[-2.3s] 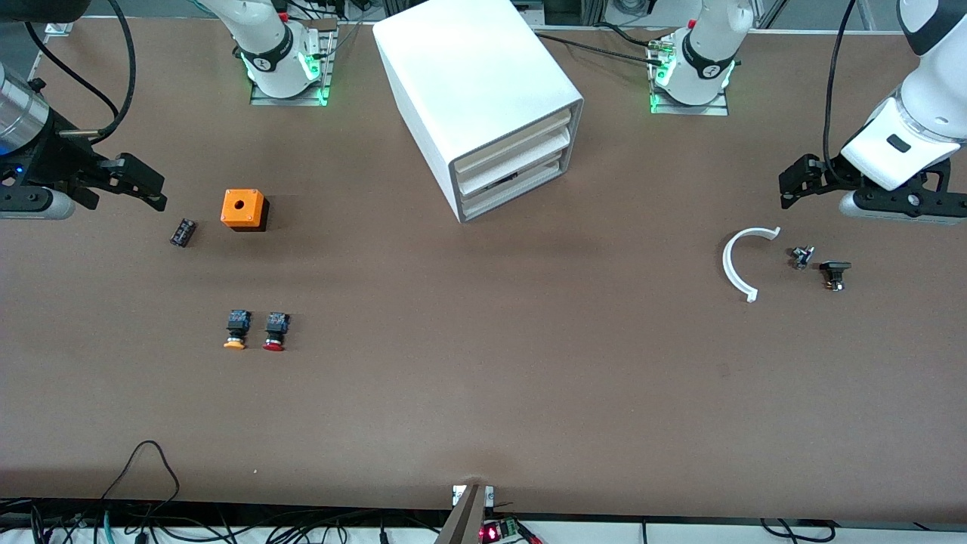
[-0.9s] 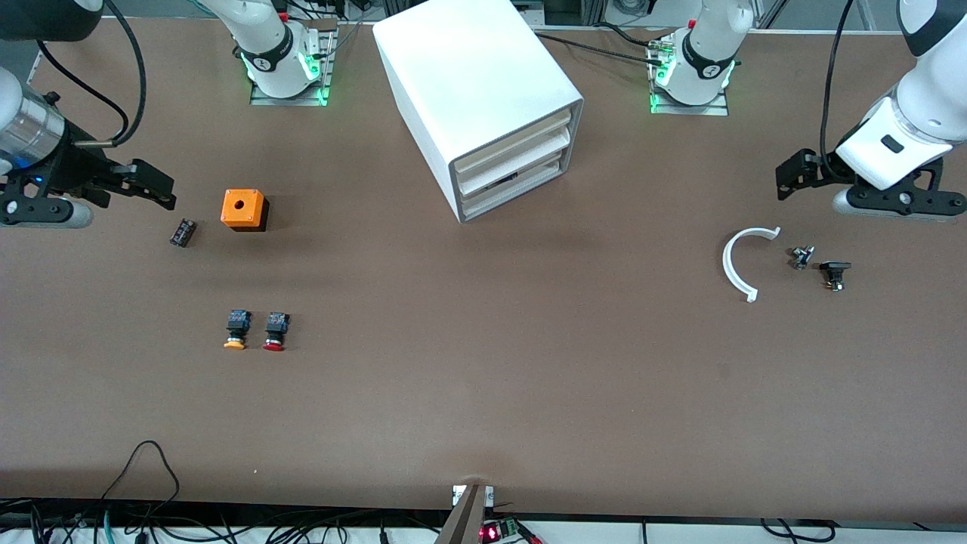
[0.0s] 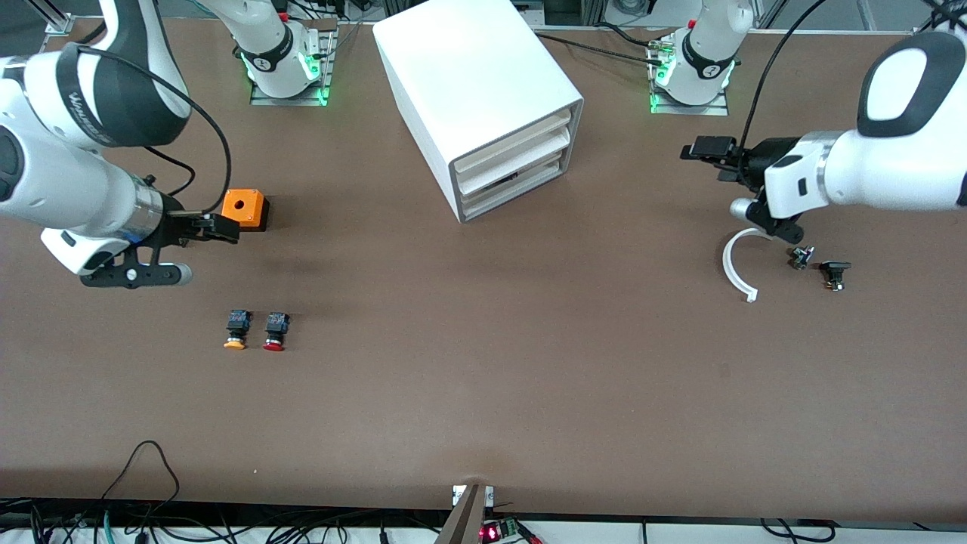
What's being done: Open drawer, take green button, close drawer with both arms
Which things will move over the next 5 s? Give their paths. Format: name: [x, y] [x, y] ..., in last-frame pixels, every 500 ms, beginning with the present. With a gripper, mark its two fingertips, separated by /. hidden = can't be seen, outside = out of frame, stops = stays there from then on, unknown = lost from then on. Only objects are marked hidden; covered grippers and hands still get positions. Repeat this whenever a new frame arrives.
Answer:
white bottom drawer: [486, 148] [486, 148] [486, 148] [486, 148] [486, 148] [486, 148] [487, 149] [489, 153] [519, 190] [530, 204] [530, 204]
green push button: hidden hidden hidden hidden hidden hidden hidden [503, 186] [533, 225] [545, 241] [545, 242]
robot's left gripper: [682, 153]/[716, 174] [631, 196]/[644, 220] [590, 192]/[595, 214] [557, 184]/[558, 202] [540, 172]/[541, 183] [537, 165]/[538, 176] [527, 160]/[528, 166] [531, 169]/[531, 172] [566, 212]/[567, 215] [578, 228]/[581, 236] [614, 230]/[629, 250]
robot's right gripper: [179, 239]/[233, 239] [214, 254]/[267, 251] [241, 252]/[293, 255] [284, 254]/[333, 268] [329, 252]/[370, 278] [353, 254]/[388, 287] [374, 254]/[403, 291] [406, 254]/[432, 294] [437, 249]/[461, 290] [487, 236]/[511, 274] [521, 227]/[545, 262]

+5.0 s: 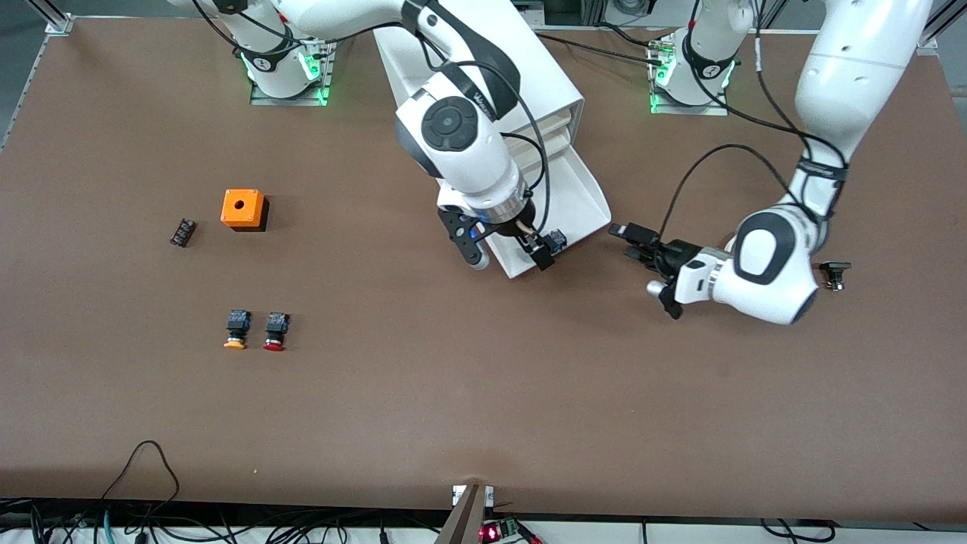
white bottom drawer: [530, 204] [530, 204] [530, 204] [530, 204] [530, 204] [530, 204] [530, 204] [530, 204] [521, 192] [500, 166] [486, 147]
green push button: [545, 242] [545, 244] [545, 246] [545, 245] [532, 249] [489, 266] [424, 283] [349, 306] [314, 325] stops
robot's left gripper: [611, 230]/[625, 249] [659, 243]/[692, 257] [728, 260]/[779, 275] [737, 270]/[792, 277] [706, 291]/[756, 280] [663, 304]/[706, 285] [606, 295]/[642, 275] [569, 272]/[603, 252] [551, 252]/[585, 233] [526, 223]/[560, 206] [511, 200]/[546, 186]
robot's right gripper: [520, 228]/[545, 263] [536, 223]/[561, 252] [534, 223]/[558, 251] [541, 232]/[555, 248] [544, 236]/[554, 248] [511, 247]/[524, 261] [423, 261]/[441, 269] [329, 295]/[349, 297] [306, 319]/[324, 320] stops

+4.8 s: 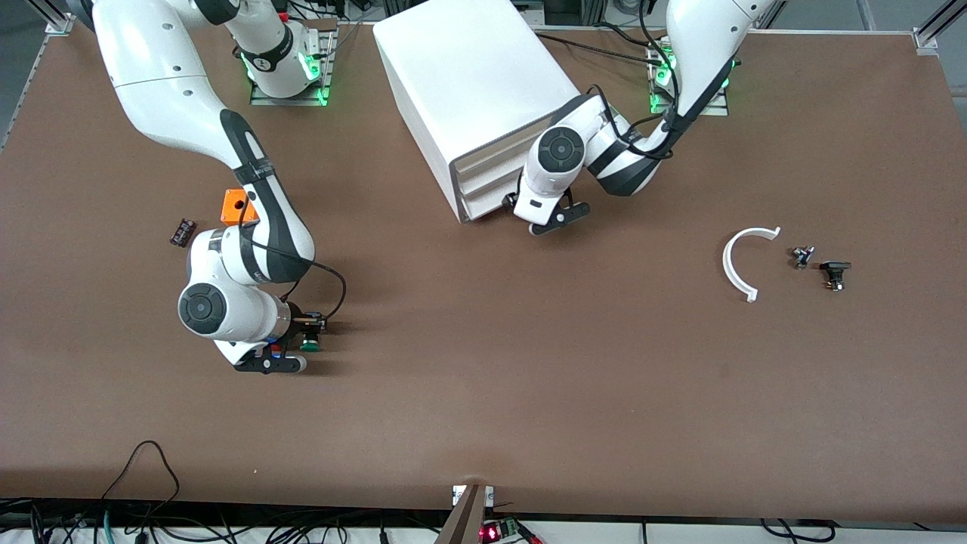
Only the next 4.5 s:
robot's left gripper: [514, 206]/[549, 191] [505, 192]/[540, 178] [504, 190]/[539, 176] [517, 209]/[554, 196] [580, 225]/[623, 215] [660, 236]/[712, 235] [762, 242]/[820, 247] [796, 218]/[857, 221] [792, 208]/[853, 211] [790, 208]/[850, 211]
robot's right gripper: [302, 325]/[319, 326] [301, 325]/[324, 326] [280, 330]/[319, 331] [214, 317]/[259, 317] [151, 263]/[203, 263] [97, 203]/[157, 202] [79, 200]/[142, 200] stops

